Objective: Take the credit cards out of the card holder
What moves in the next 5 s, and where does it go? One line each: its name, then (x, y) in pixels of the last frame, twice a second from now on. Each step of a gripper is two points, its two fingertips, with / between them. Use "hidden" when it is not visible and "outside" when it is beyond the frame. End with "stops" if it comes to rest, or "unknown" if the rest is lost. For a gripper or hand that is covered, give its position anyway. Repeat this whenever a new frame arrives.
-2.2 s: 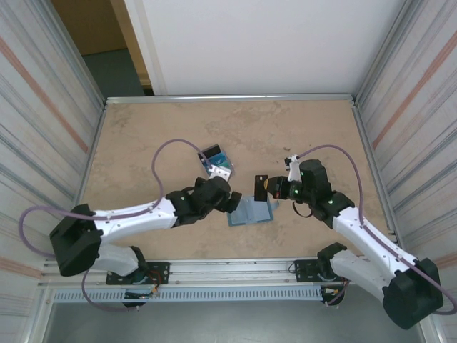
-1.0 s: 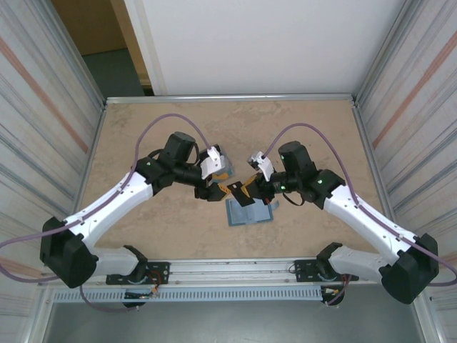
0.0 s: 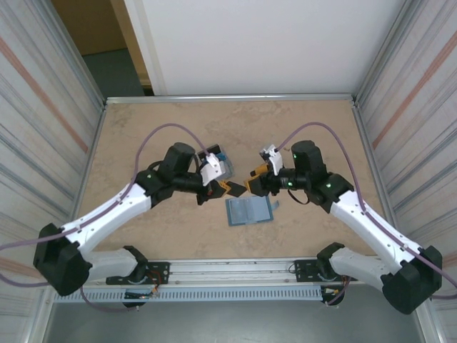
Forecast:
black credit card: (234, 189) (230, 170) (228, 163) (231, 171) (231, 174) (225, 166) (220, 159) (215, 151) (212, 147) (211, 150) (210, 151)
robot's left gripper: (229, 187)/(229, 188) (222, 169)/(222, 169) (224, 162)/(224, 162) (217, 160)/(225, 168) (219, 159)/(226, 175) (229, 180)/(230, 183) (223, 168)/(224, 169) (216, 152)/(216, 153) (212, 141)/(212, 141) (211, 146)/(212, 147) (209, 145)/(211, 149)
robot's right gripper: (245, 182)/(251, 174) (239, 168)/(247, 164) (236, 162)/(237, 161) (238, 174)/(238, 174) (240, 185)/(240, 184) (238, 188)/(238, 187) (241, 188)/(252, 171) (257, 170)/(278, 160) (274, 164)/(299, 162) stops

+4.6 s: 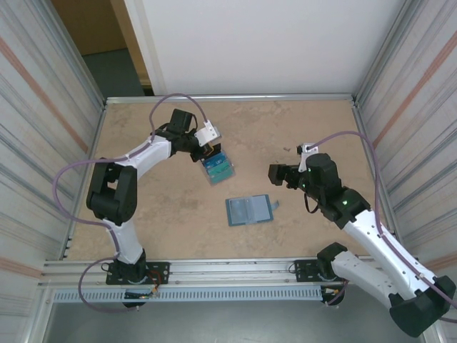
robot's left gripper: (211, 147)/(211, 147) (209, 145)/(211, 149) (204, 134)/(212, 144) (176, 139)/(199, 149) (145, 157)/(171, 155) (141, 166)/(166, 160) (141, 167)/(166, 162) (142, 168)/(167, 162) (142, 168)/(168, 163) (144, 167)/(169, 162) (154, 162)/(181, 161)
robot's right gripper: (274, 165)/(299, 164) (274, 166)/(299, 166) (276, 172)/(302, 175) (253, 177)/(281, 175) (238, 197)/(261, 192) (232, 212)/(247, 207) (230, 215)/(244, 211) (232, 215)/(243, 212) (233, 214)/(242, 211) (240, 210)/(247, 209) (252, 206)/(260, 206)

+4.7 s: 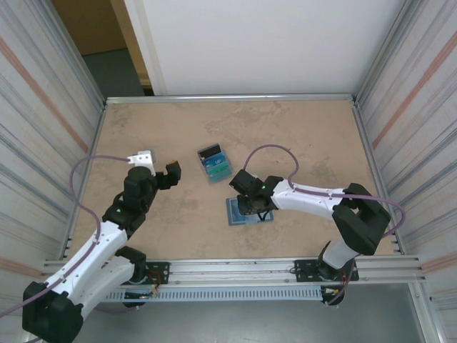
robot's left gripper: (146, 165)/(172, 161) (165, 164)/(192, 167) (187, 178)/(212, 186) (202, 193)/(226, 203) (206, 196)/(229, 205) stops
robot's right gripper: (244, 207)/(251, 206) (257, 205)/(265, 205) (265, 196)/(271, 198) (255, 198)/(260, 199) (249, 202)/(253, 204) (246, 206)/(250, 207) (246, 208)/(250, 209) (246, 208)/(248, 209) (247, 207)/(247, 207) (250, 206)/(250, 206) (251, 205)/(251, 205)

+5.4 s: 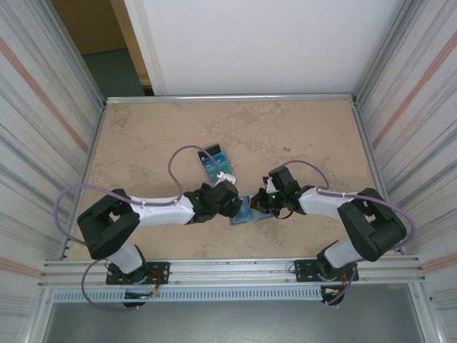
blue credit card: (243, 208) (243, 208) (246, 207) (246, 206) (246, 205) (246, 204) (251, 204) (257, 204) (262, 204) (263, 202) (263, 199)
robot's left gripper: (213, 189)/(236, 199) (213, 191)/(236, 201) (213, 191)/(235, 202) (213, 190)/(235, 202) (213, 191)/(235, 202) (213, 191)/(235, 202) (213, 190)/(235, 201) (208, 188)/(230, 200) (206, 190)/(229, 200) (218, 198)/(236, 204) (225, 210)/(242, 217)
robot's right gripper: (250, 206)/(250, 206) (250, 206)/(250, 206) (254, 205)/(254, 205) (254, 204)/(255, 205) (250, 202)/(253, 203) (248, 201)/(250, 202) (251, 202)/(251, 202) (260, 202)/(260, 202) (267, 201)/(268, 201) (268, 197)/(268, 197) (268, 196)/(268, 196)

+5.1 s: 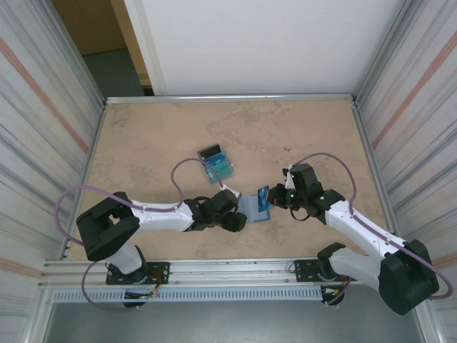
blue credit card: (264, 199) (261, 197) (253, 193) (242, 189) (237, 186) (232, 182) (229, 178) (233, 174) (232, 178) (233, 183) (230, 178)
robot's left gripper: (226, 211)/(243, 218) (221, 201)/(240, 210) (214, 171)/(229, 187) (233, 177)/(236, 191) (236, 190)/(236, 191) (226, 183)/(226, 184) (220, 179)/(220, 179) (224, 175)/(224, 176) (221, 175)/(225, 182) (223, 165)/(229, 178) (234, 182)/(234, 182)
robot's right gripper: (268, 196)/(268, 196) (267, 196)/(267, 196) (256, 187)/(256, 187) (245, 189)/(245, 189) (244, 191)/(246, 189) (255, 178)/(265, 171) (249, 180)/(253, 172) (238, 180)/(240, 174) (239, 179)/(239, 179) (240, 186)/(240, 185) (239, 187)/(239, 187)

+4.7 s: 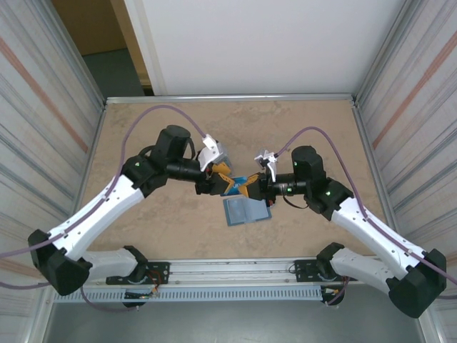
blue credit card: (233, 186) (226, 172) (219, 159) (216, 157) stops
robot's left gripper: (229, 172)/(233, 183) (234, 180)/(234, 181) (219, 157)/(219, 157) (217, 153)/(217, 153) (216, 153)/(216, 153) (217, 153)/(217, 153) (216, 150)/(218, 154) (198, 136)/(215, 157) (162, 157)/(190, 163) (142, 171)/(169, 167) (141, 172)/(167, 167)
robot's right gripper: (239, 187)/(239, 187) (238, 188)/(241, 182) (242, 177)/(259, 164) (259, 164)/(284, 160) (264, 162)/(289, 161) (265, 162)/(290, 160) (266, 163)/(291, 162) (258, 173)/(279, 171) (244, 200)/(256, 198) (231, 212)/(240, 209) (229, 214)/(240, 211)

